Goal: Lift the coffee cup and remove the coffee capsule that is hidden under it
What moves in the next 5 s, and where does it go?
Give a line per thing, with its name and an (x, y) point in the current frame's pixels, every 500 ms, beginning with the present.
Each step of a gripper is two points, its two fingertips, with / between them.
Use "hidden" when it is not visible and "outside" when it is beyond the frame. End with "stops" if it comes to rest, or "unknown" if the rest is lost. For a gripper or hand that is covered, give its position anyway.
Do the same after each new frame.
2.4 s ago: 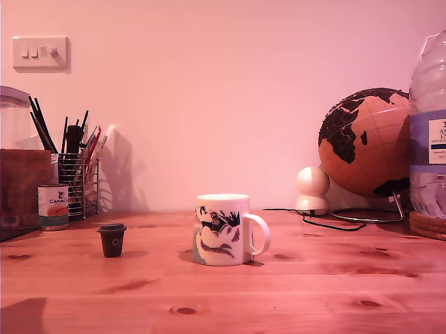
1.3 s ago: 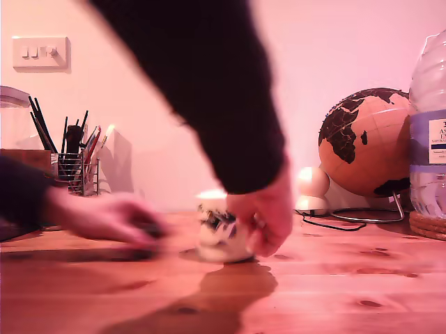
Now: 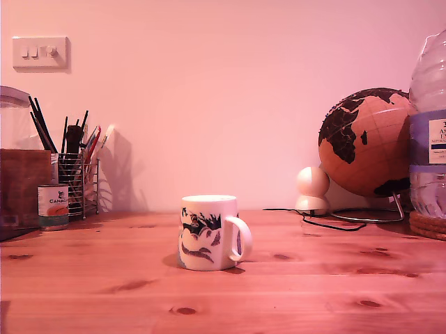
robot's left gripper: outside outside outside outside outside outside (7, 105)/(7, 105) (42, 124)/(42, 124) (79, 164)/(79, 164) (100, 165)/(100, 165) (104, 176)/(104, 176)
robot's right gripper: outside outside outside outside outside outside (414, 72)/(415, 73) (301, 104)/(302, 104) (252, 152)/(270, 159) (238, 201)/(262, 206) (223, 210)/(246, 213)

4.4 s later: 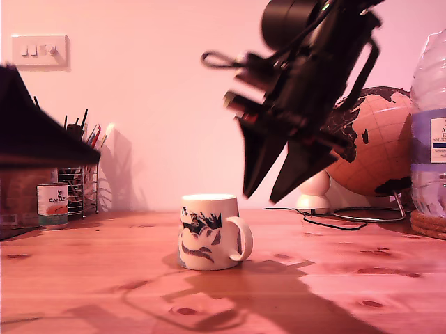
white patterned coffee mug: (212, 232) (212, 232) (212, 232) (213, 232) (214, 232) (213, 229) (205, 209) (196, 170) (202, 149) (226, 133) (251, 117)
robot's left gripper: (99, 156)/(99, 156) (104, 176)/(104, 176) (104, 176)/(104, 176) (104, 176)/(104, 176) (104, 176)/(104, 176) (103, 178)/(103, 178) (99, 178)/(100, 178) (109, 200)/(110, 200) (154, 207)/(176, 205) (191, 218)/(218, 220) (214, 231)/(240, 234)
robot's right gripper: (243, 197)/(267, 202) (222, 199)/(245, 203) (224, 225)/(246, 226) (221, 238)/(241, 238) (225, 248)/(234, 248) (217, 249)/(223, 249) (209, 215)/(215, 216) (203, 178)/(208, 179) (215, 161)/(220, 162) (256, 127)/(261, 128) (264, 126)/(269, 127)

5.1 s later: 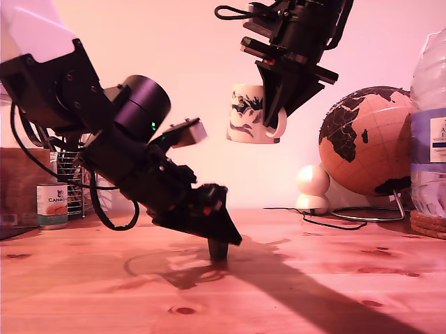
white patterned coffee mug: (256, 114) (254, 115) (254, 115) (247, 128) (228, 159) (209, 192) (202, 213) (202, 227) stops
black coffee capsule: (219, 241) (223, 238) (201, 218) (161, 201) (127, 206) (105, 214) (101, 216) (104, 215) (110, 211) (114, 214) (116, 237)
robot's left gripper: (216, 237)/(243, 241) (226, 236)/(241, 239) (217, 208)/(231, 209) (158, 205)/(172, 205) (121, 210)/(135, 210) (101, 217)/(116, 216) (102, 217)/(117, 216) (105, 217)/(120, 215) (110, 214)/(124, 212) (117, 220)/(131, 219) (117, 238)/(130, 237)
robot's right gripper: (266, 126)/(270, 127) (264, 126)/(269, 127) (265, 127)/(270, 128) (261, 127)/(265, 128) (234, 185)/(238, 186) (215, 201)/(219, 201) (213, 226)/(217, 226) (212, 238)/(217, 238) (210, 243)/(215, 243) stops

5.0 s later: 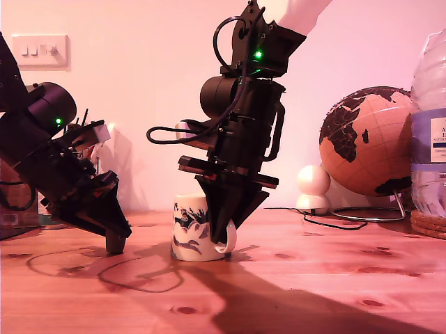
black coffee capsule: (116, 237) (114, 238) (118, 238) (118, 238) (119, 238) (121, 238) (120, 237) (119, 236) (126, 233) stops
robot's left gripper: (117, 238)/(130, 237) (114, 243)/(131, 240) (117, 242)/(134, 238) (117, 218)/(135, 214) (113, 191)/(128, 185) (114, 143)/(114, 143) (123, 62)/(123, 62) (128, 42)/(128, 42) (133, 47)/(134, 47) (140, 46)/(140, 45) (149, 58)/(149, 58)
robot's right gripper: (212, 244)/(217, 244) (210, 245)/(223, 245) (208, 242)/(225, 242) (206, 235)/(223, 236) (209, 177)/(225, 180) (218, 148)/(219, 148) (218, 34)/(219, 35) outside (232, 30)/(233, 31) (229, 54)/(230, 55) (225, 50)/(225, 50)

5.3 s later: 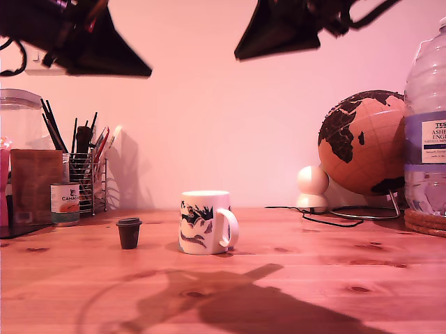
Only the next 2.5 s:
robot's left gripper: (151, 73)/(151, 73) (174, 45)/(175, 44) stops
robot's right gripper: (234, 55)/(235, 55) (233, 54)/(234, 55) (234, 56)/(235, 57) (239, 74)/(240, 75) (241, 81)/(242, 81) (241, 81)/(242, 81)

